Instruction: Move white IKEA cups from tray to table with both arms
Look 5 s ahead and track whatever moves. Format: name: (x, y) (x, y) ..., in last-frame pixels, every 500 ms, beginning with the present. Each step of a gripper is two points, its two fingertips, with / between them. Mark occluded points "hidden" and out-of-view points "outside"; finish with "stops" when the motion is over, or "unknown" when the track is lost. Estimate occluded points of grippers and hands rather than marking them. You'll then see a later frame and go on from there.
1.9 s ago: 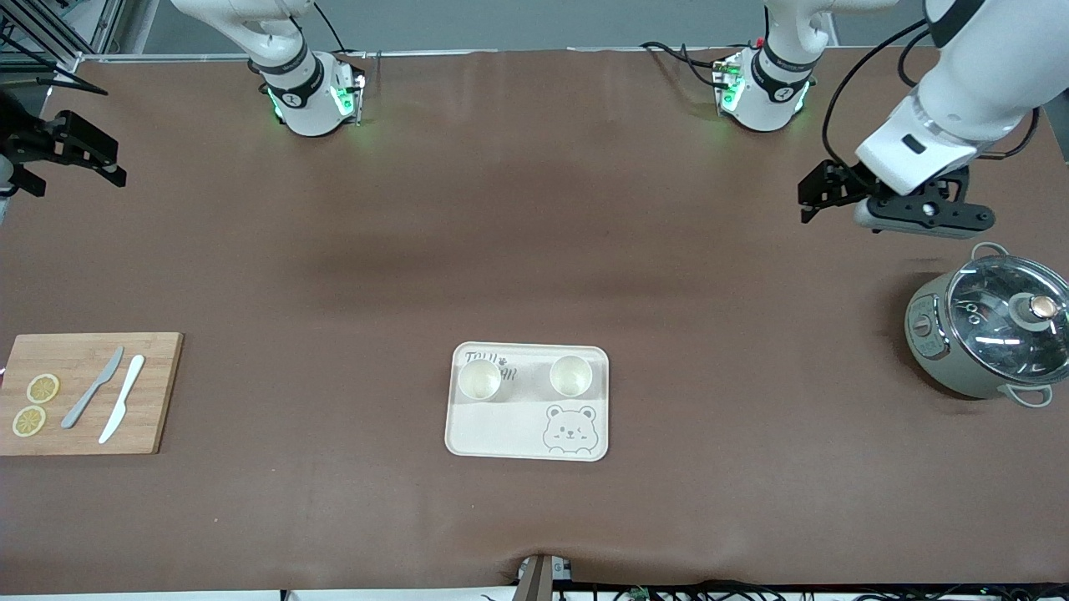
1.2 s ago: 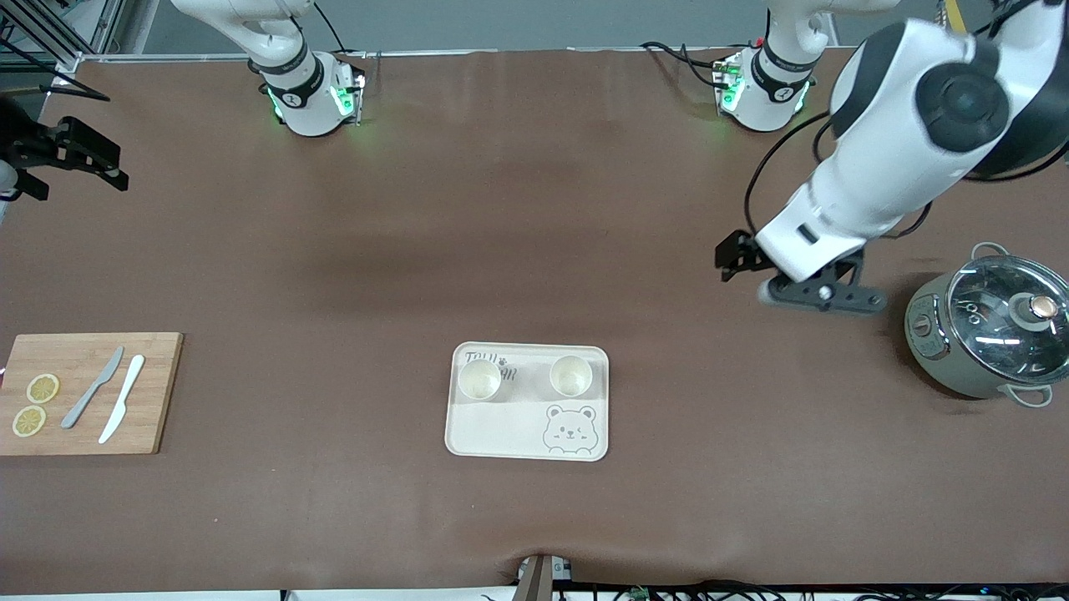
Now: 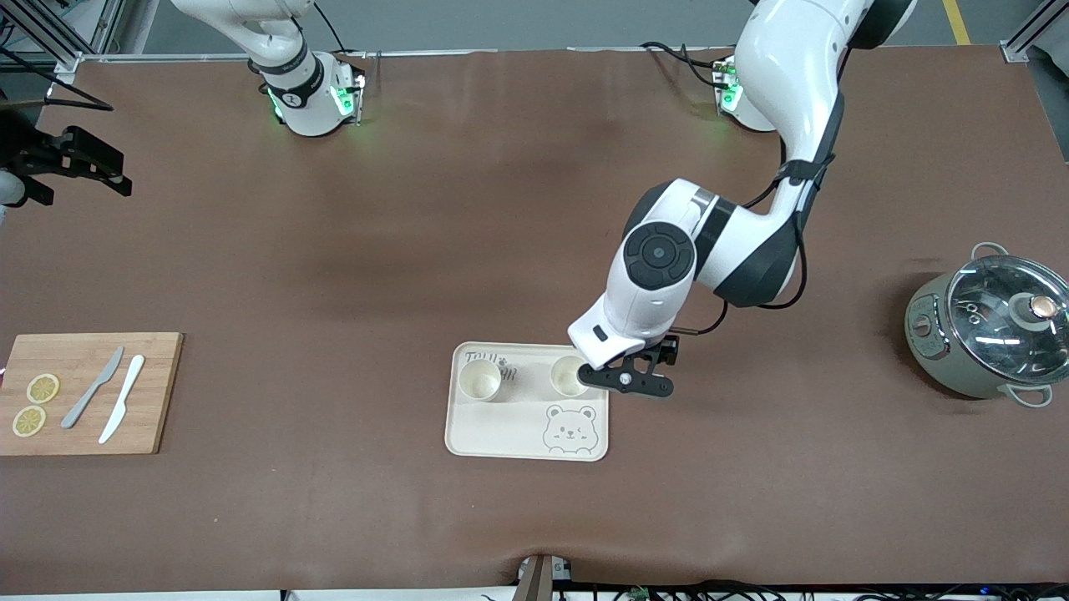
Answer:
white cup: (571, 376) (571, 376) hidden hidden hidden hidden (570, 376) (574, 370) (639, 343) (683, 311) (704, 292)
robot's left gripper: (593, 351)/(647, 361) (582, 372)/(631, 381) (571, 375)/(618, 383) (564, 376)/(610, 384) (564, 379)/(607, 385) (579, 384)/(589, 386) (583, 387)/(585, 387) (590, 380)/(592, 381) (655, 350)/(657, 351) (698, 321)/(699, 321) (717, 301)/(719, 302)
robot's right gripper: (55, 198)/(128, 190) (59, 201)/(131, 193) (60, 204)/(131, 195) (72, 214)/(141, 206) (75, 218)/(143, 209) (76, 216)/(144, 208) (81, 217)/(148, 209) (91, 224)/(156, 215) (149, 262)/(207, 251) (198, 299)/(248, 292) (271, 339)/(320, 345)

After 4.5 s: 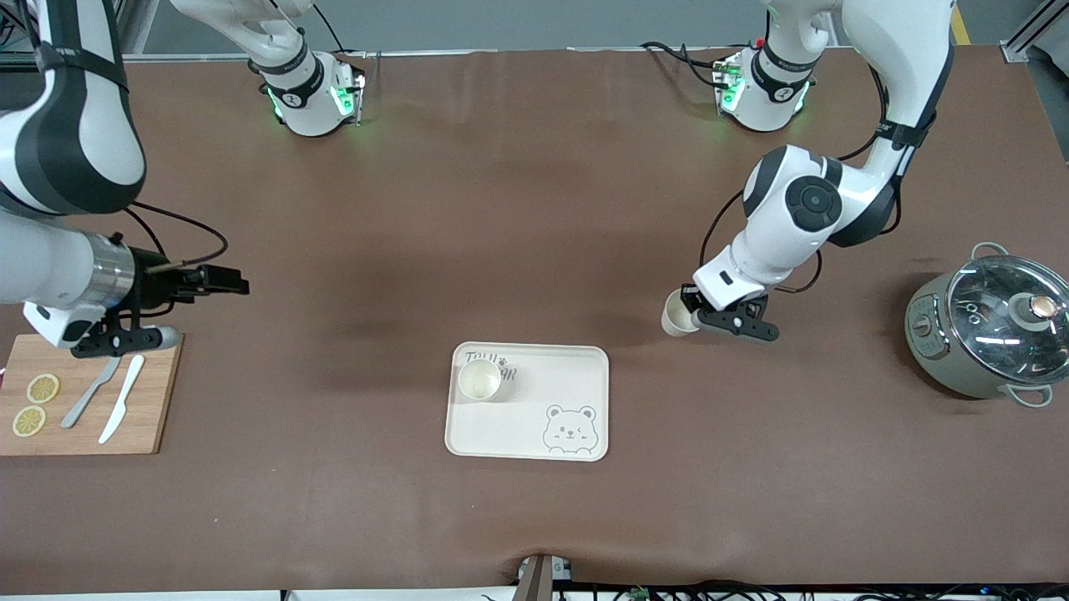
white cup: (681, 312) (702, 292) (737, 285) stops
white cup: (479, 379) (479, 379) (479, 379) (479, 379) (479, 379) (479, 379) (479, 379) (479, 379) (479, 378) (473, 376) (425, 378)
robot's left gripper: (696, 322)/(698, 323) (714, 302)/(716, 303) (751, 295)/(752, 296) (749, 291)/(751, 291) (746, 289)/(748, 289) (743, 289)/(745, 289) (734, 286)/(755, 292) (736, 284)/(772, 296) (752, 269)/(790, 281) (759, 245)/(804, 258) (779, 241)/(834, 255)
robot's right gripper: (195, 296)/(246, 288) (266, 336)/(315, 341) (328, 367)/(372, 383) (379, 363)/(422, 380) (418, 359)/(458, 378) (440, 356)/(479, 378) (452, 364)/(471, 375) (458, 367)/(471, 375) (465, 371)/(466, 372) (461, 366)/(462, 366) (411, 371)/(412, 372)

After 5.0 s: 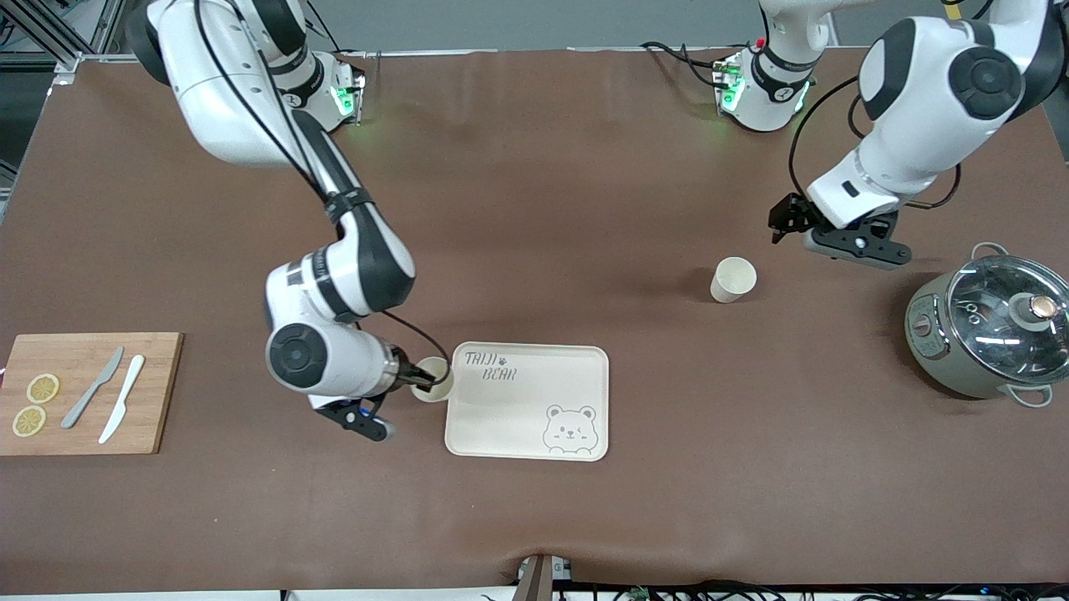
white cup: (431, 379) (360, 371) (317, 363) (274, 355) (239, 349) stops
robot's left gripper: (776, 240)/(831, 254) (806, 250)/(866, 259) (821, 248)/(883, 254) (825, 247)/(888, 252) (830, 241)/(893, 247) (832, 240)/(895, 246) (828, 238)/(891, 243) (839, 213)/(906, 218) (853, 209)/(926, 214) (853, 215)/(924, 222) (858, 221)/(928, 227)
robot's right gripper: (417, 372)/(418, 372) (343, 366)/(344, 366) (283, 362)/(285, 362) (234, 355)/(235, 355) (216, 352)/(217, 352) (210, 352)/(226, 349) (164, 353)/(211, 345) (112, 343)/(168, 334) (89, 287)/(153, 295) (50, 209)/(125, 214) (42, 181)/(118, 179)

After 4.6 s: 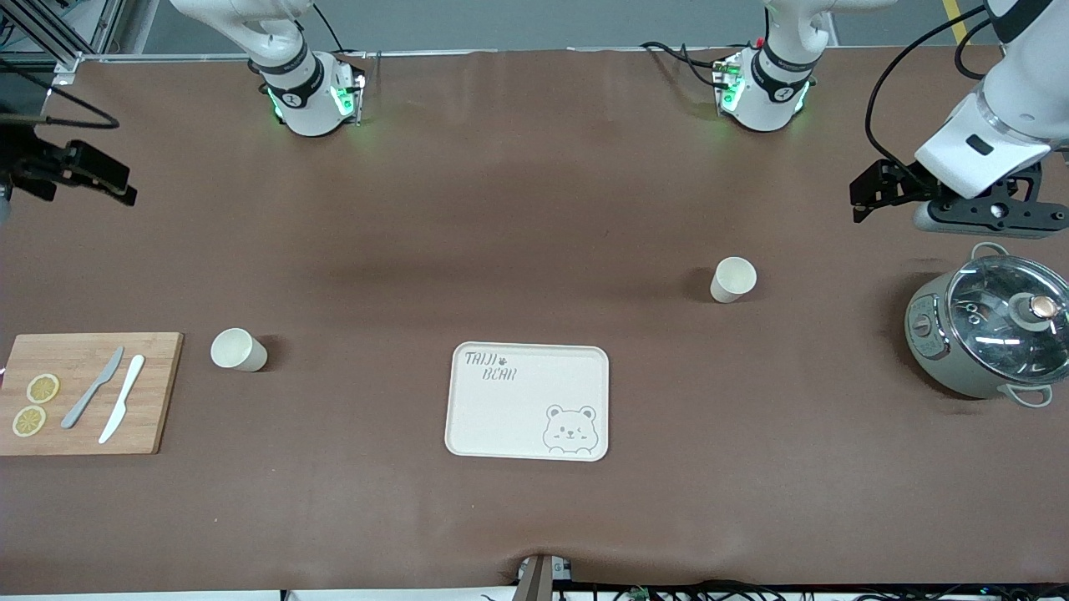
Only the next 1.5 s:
robot's right gripper: (57, 195)/(132, 199) (36, 183)/(112, 180) stops

